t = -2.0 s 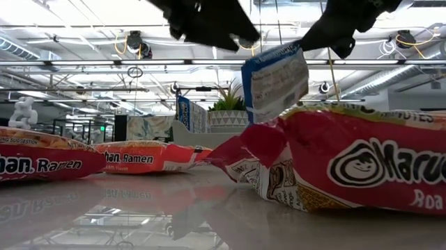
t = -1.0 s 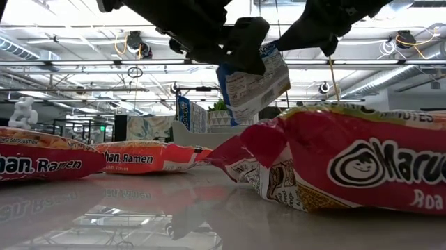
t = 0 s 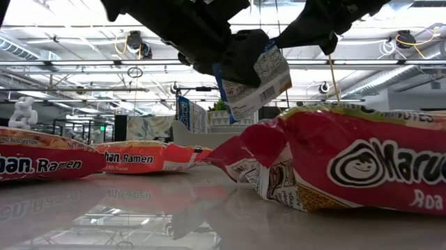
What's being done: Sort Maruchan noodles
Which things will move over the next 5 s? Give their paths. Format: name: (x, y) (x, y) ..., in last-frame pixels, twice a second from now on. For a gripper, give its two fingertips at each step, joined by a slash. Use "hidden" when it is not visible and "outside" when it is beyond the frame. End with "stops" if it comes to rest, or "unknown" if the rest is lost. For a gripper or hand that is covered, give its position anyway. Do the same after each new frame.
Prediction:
blue ramen packet: (252, 82) (254, 64) (265, 40) (282, 24) (292, 2) hidden hidden hidden hidden hidden hidden
robot's left gripper: (248, 79)/(258, 82) (249, 71)/(259, 74) (262, 34)/(274, 30) (281, 28)/(291, 20) outside outside outside outside outside outside outside
robot's right gripper: (275, 50)/(276, 50) (285, 18)/(285, 28) (325, 4)/(312, 18) (332, 24)/(309, 32) (327, 5)/(306, 21) outside outside outside outside outside outside

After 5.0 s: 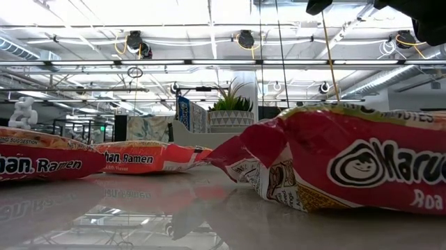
blue ramen packet: hidden hidden (274, 0) (272, 21) (275, 41) (285, 53) (287, 63) (284, 62) stops
robot's left gripper: outside outside outside outside outside outside (262, 17)/outside (257, 33)/(271, 2) (269, 61)/(282, 31) (272, 57)/(284, 37) (275, 54)/(281, 42)
robot's right gripper: outside outside outside (280, 48)/(276, 56) (285, 52)/(279, 61) (303, 68)/(295, 80) (303, 72)/(296, 83) (304, 73)/(295, 83) (300, 65)/(291, 77) stops

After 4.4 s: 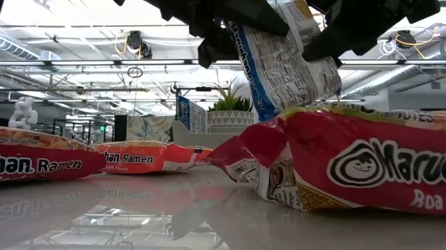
blue ramen packet: (283, 60) (282, 61) (282, 63) (267, 53) (243, 34) (227, 38) (221, 73) (217, 95) (215, 107) (209, 118) (205, 124)
robot's left gripper: (272, 57)/(286, 33) (274, 54)/(281, 43) (274, 54)/(281, 43) (263, 56)/(271, 48) (250, 10)/(259, 3) (218, 41)/(228, 38) (217, 72)/(227, 71) (215, 94)/(225, 94) (214, 97)/(225, 97) (207, 119)/(218, 119) (193, 118)/(214, 120)
robot's right gripper: (301, 67)/(292, 78) (299, 69)/(290, 79) (317, 33)/(301, 57) (358, 3)/(343, 32) outside/(348, 24) outside/(349, 24) outside/(349, 24) outside/(348, 24) stops

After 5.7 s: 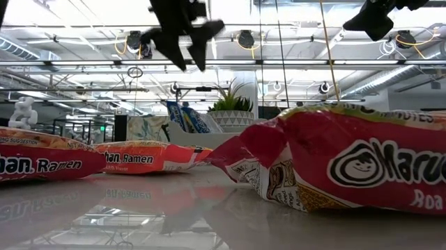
robot's left gripper: (186, 68)/(203, 69) (154, 42)/(168, 42) (85, 101)/(93, 106) (77, 118)/(98, 125) (63, 146)/(83, 155) (102, 150)/(118, 155) (117, 140)/(117, 138) (142, 119)/(144, 121) (144, 145)/(145, 152) (147, 133)/(150, 135) (128, 139)/(132, 146)
robot's right gripper: outside/(347, 29) (363, 2)/(345, 31) outside/(335, 24) (331, 4)/(320, 32) (328, 8)/(317, 36) stops

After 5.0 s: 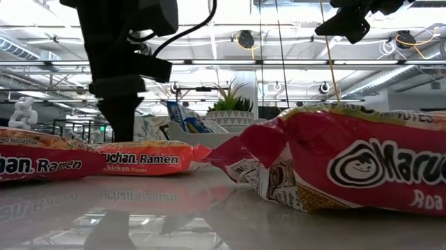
blue ramen packet: hidden hidden hidden hidden hidden hidden hidden hidden (61, 138) (99, 119) (138, 95)
robot's left gripper: (128, 139)/(132, 146) (100, 137)/(100, 147) (101, 139)/(100, 149) (104, 141)/(102, 150) (102, 143)/(100, 148) (87, 162)/(85, 169) (85, 160)/(83, 170) (78, 166)/(76, 169) (109, 134)/(109, 134) (147, 80)/(147, 80) (169, 58)/(169, 58)
robot's right gripper: (329, 11)/(316, 36) (328, 10)/(316, 36) (329, 12)/(317, 37) (329, 12)/(317, 37) (329, 12)/(317, 37) (329, 12)/(317, 38) (329, 12)/(317, 38) (329, 12)/(317, 38) (324, 16)/(314, 38) outside/(279, 13) (235, 18)/(234, 37)

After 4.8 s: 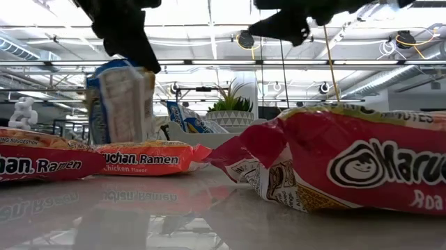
blue ramen packet: (121, 108) (163, 75) (178, 38) (194, 15) (209, 16) (220, 13) (218, 12) (223, 10) (223, 12) (224, 12) (228, 10)
robot's left gripper: (161, 72)/(161, 72) (182, 26)/(182, 26) outside outside outside outside outside stops
robot's right gripper: (253, 15)/(248, 39) (228, 6)/(234, 24) outside/(237, 17) outside/(237, 11) outside (220, 35)/(238, 24) (210, 29)/(230, 23) (220, 20)/(239, 11) (216, 9)/(233, 8) (223, 9)/(239, 5) (227, 7)/(237, 4)

